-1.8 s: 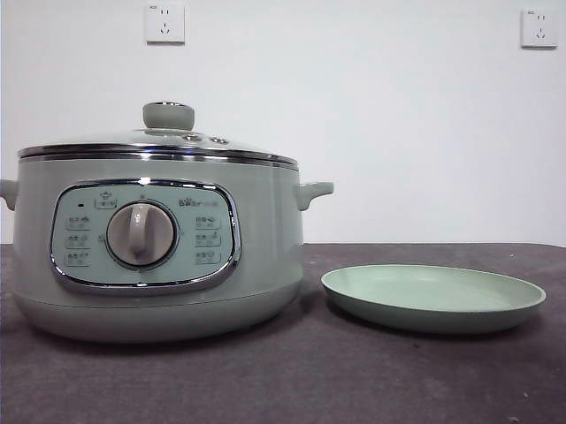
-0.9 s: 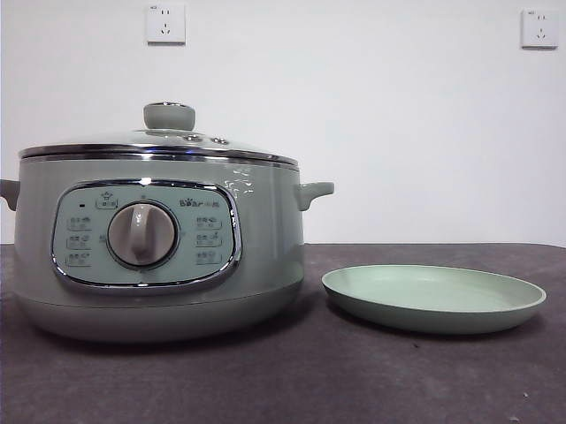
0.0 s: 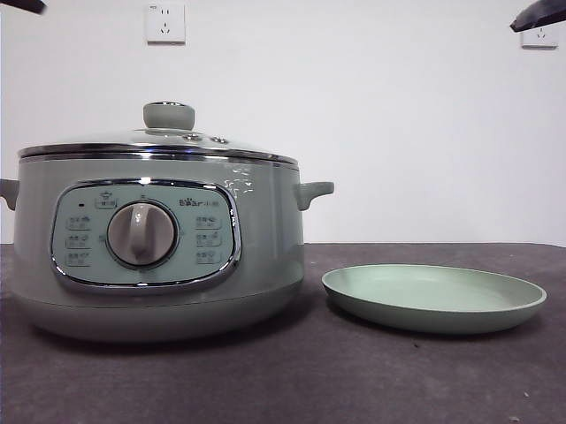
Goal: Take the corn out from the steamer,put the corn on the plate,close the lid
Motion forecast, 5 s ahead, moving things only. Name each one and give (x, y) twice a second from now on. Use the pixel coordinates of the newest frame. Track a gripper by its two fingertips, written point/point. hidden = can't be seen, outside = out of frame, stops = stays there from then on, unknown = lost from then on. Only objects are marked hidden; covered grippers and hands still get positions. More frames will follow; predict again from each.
glass lid with knob: (159, 140) (159, 140) (159, 140) (159, 140) (135, 78) hidden hidden hidden hidden hidden hidden
yellow corn cob: hidden hidden hidden hidden hidden hidden hidden hidden hidden (399, 71) (434, 190)
left gripper: (43, 10)/(75, 0) (111, 87)/(156, 73) (143, 126)/(194, 116) (152, 129)/(197, 124) (128, 56)/(167, 50) outside outside outside outside outside outside
right gripper: (500, 0)/(511, 28) (500, 0)/(511, 30) (500, 0)/(511, 31) (500, 0)/(511, 31) (453, 0)/(473, 34) (320, 7)/(364, 53) (183, 112)/(240, 135) (148, 227)/(196, 231) (258, 120)/(296, 107) (368, 87)/(403, 61) (404, 204)/(439, 183)

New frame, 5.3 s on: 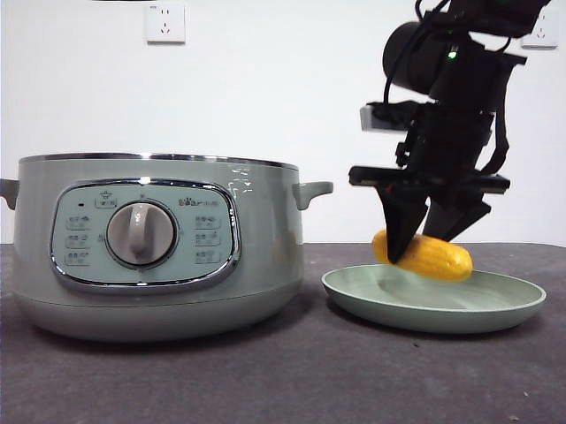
glass lid with knob: hidden (119, 0) (111, 0) (122, 24) (138, 78) (154, 114) (160, 134) (159, 140) stops
yellow corn cob: (423, 255) (430, 284) stops
left gripper: outside outside outside outside (133, 51)/(177, 48) (150, 93)/(195, 88) (156, 118)/(199, 113) (154, 128)/(198, 123) (154, 114)/(205, 106) (124, 47)/(177, 37) (84, 37)/(115, 18)
right gripper: (394, 262)/(426, 246) (396, 289)/(436, 275) (381, 288)/(454, 284) (386, 194)/(461, 199) (409, 93)/(486, 107) (430, 46)/(508, 65) (438, 40)/(517, 61) (440, 41)/(518, 61) (441, 43)/(520, 62) (450, 40)/(524, 58) (480, 57)/(538, 75)

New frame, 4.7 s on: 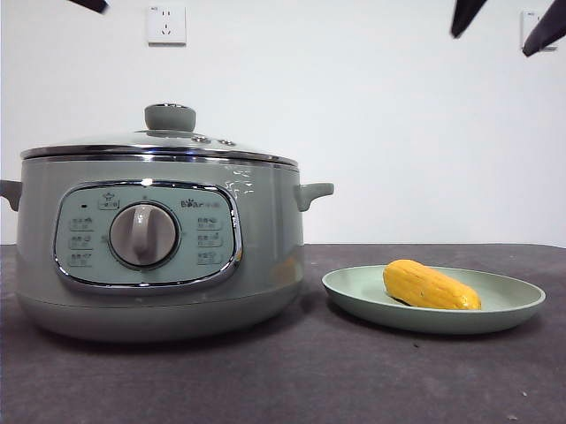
left gripper: (104, 11)/(155, 0) (72, 54)/(89, 29) (41, 96)/(26, 58) (25, 85)/(13, 49) (3, 55)/(0, 22) outside outside outside outside outside outside
right gripper: (455, 37)/(525, 55) (495, 69)/(546, 88) (533, 100)/(564, 119) (533, 100)/(564, 119) (533, 100)/(564, 119) (533, 100)/(564, 119) (533, 100)/(564, 119) (533, 100)/(564, 119) (535, 101)/(564, 120) (538, 102)/(564, 122) outside

